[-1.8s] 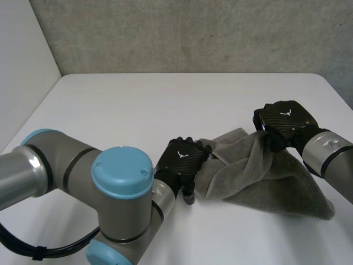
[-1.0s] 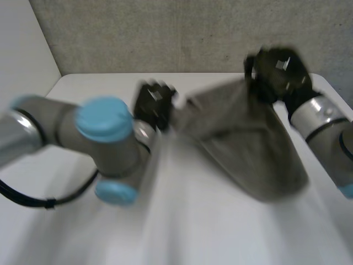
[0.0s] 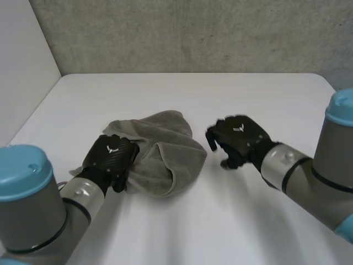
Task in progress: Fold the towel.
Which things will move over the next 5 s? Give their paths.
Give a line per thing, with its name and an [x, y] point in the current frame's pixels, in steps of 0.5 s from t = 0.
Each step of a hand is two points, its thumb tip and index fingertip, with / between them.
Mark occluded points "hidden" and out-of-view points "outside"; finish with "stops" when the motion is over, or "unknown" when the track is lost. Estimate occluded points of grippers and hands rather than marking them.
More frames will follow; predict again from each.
gray towel: [152, 157] [146, 172] [147, 170] [148, 168] [148, 171] [149, 172] [152, 175] [154, 178] [150, 179] [154, 170] [158, 161]
left robot hand: [125, 187]/[134, 160] [121, 225]/[138, 190] [121, 219]/[136, 186] [120, 213]/[134, 181] [128, 224]/[144, 192] [135, 232]/[153, 199] [140, 233]/[159, 199] [141, 224]/[165, 176] [118, 222]/[134, 182] [122, 218]/[137, 182] [125, 214]/[141, 181]
right robot hand: [224, 165]/[213, 149] [172, 173]/[154, 152] [204, 187]/[182, 160] [236, 200]/[210, 168] [200, 164]/[184, 141] [178, 149]/[168, 132] [189, 161]/[177, 143] [199, 175]/[184, 156] [206, 187]/[183, 156] [197, 149]/[181, 125] [188, 112]/[179, 93]

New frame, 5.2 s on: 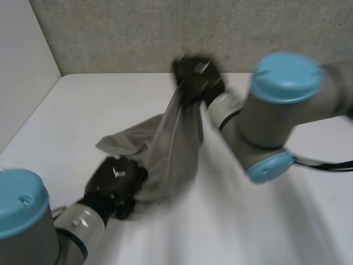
gray towel: [160, 157] [179, 160] [185, 168] [179, 168] [175, 163] [172, 110] [175, 138] [183, 147] [176, 145] [170, 124] [159, 74]
left robot hand: [127, 213]/[142, 181] [131, 199]/[144, 168] [126, 209]/[142, 174] [122, 210]/[140, 174] [117, 184]/[131, 154] [94, 108]/[101, 89] [92, 160]/[101, 140] [89, 156]/[99, 136] [89, 138]/[97, 124] [81, 110]/[86, 97] [62, 38]/[64, 23]
right robot hand: [185, 97]/[178, 81] [233, 159]/[219, 139] [241, 158]/[220, 131] [188, 185]/[175, 171] [195, 147]/[185, 127] [249, 79]/[248, 58] [273, 137]/[268, 116] [283, 143]/[267, 110] [275, 178]/[252, 148] [265, 149]/[248, 125] [261, 57]/[250, 37]

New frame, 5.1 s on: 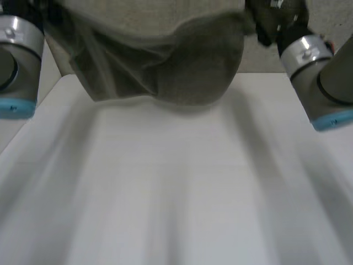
gray towel: [157, 63] [174, 145] [176, 145] [174, 128] [179, 144] [174, 109] [178, 108] [185, 131] [185, 140] [185, 146] [186, 147]
left robot hand: [58, 23]/[60, 8] [73, 165]/[82, 146] [60, 161]/[67, 144] [50, 131]/[58, 113] [51, 93]/[62, 78] [79, 82]/[86, 67] [74, 116]/[81, 100] [80, 144]/[87, 128] [91, 135]/[97, 121] [96, 134]/[104, 107] [95, 149]/[107, 100]
right robot hand: [260, 39]/[251, 19] [264, 174]/[245, 156] [277, 190]/[263, 174] [298, 124]/[284, 105] [295, 102]/[281, 87] [279, 82]/[268, 68] [289, 109]/[277, 92] [286, 136]/[273, 119] [273, 129]/[262, 114] [274, 127]/[260, 105] [289, 146]/[272, 114]

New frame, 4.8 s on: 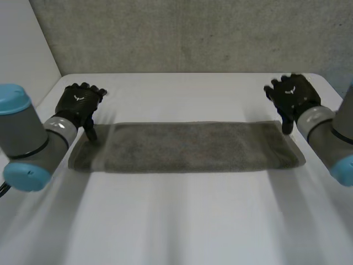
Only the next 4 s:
gray towel: [186, 147] [186, 147] [189, 149] [192, 151] [194, 153] [194, 153] [188, 154] [168, 152] [165, 157]
left robot hand: [93, 139]/[104, 93] [99, 163]/[110, 110] [101, 154]/[110, 100] [103, 145]/[111, 89] [105, 136]/[111, 79] [123, 145]/[132, 89] [131, 149]/[141, 93] [126, 145]/[135, 88] [127, 141]/[135, 84]
right robot hand: [287, 131]/[268, 95] [293, 168]/[278, 144] [249, 167]/[234, 144] [206, 166]/[190, 144] [163, 166]/[146, 144] [230, 174]/[213, 151] [238, 161]/[222, 138] [169, 158]/[148, 131] [173, 163]/[147, 121]

